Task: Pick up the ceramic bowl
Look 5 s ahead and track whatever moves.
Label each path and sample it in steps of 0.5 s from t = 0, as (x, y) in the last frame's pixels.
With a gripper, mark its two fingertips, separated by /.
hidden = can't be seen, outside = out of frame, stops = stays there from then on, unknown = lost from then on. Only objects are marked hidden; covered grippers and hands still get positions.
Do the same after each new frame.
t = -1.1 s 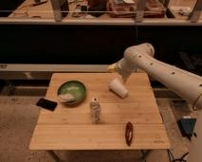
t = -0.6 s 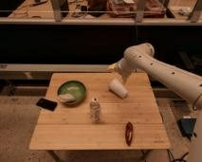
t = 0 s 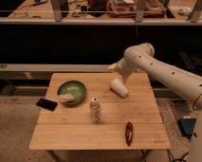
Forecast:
robot's right gripper: (122, 82)/(107, 72) (122, 82)/(107, 72) (121, 82)/(106, 72) (110, 86)/(94, 78) (103, 84)/(88, 78) (99, 89)/(85, 83) (93, 93)/(79, 87) (89, 93)/(78, 89) (89, 93)/(79, 90) (89, 95)/(79, 91) (86, 95)/(79, 93)

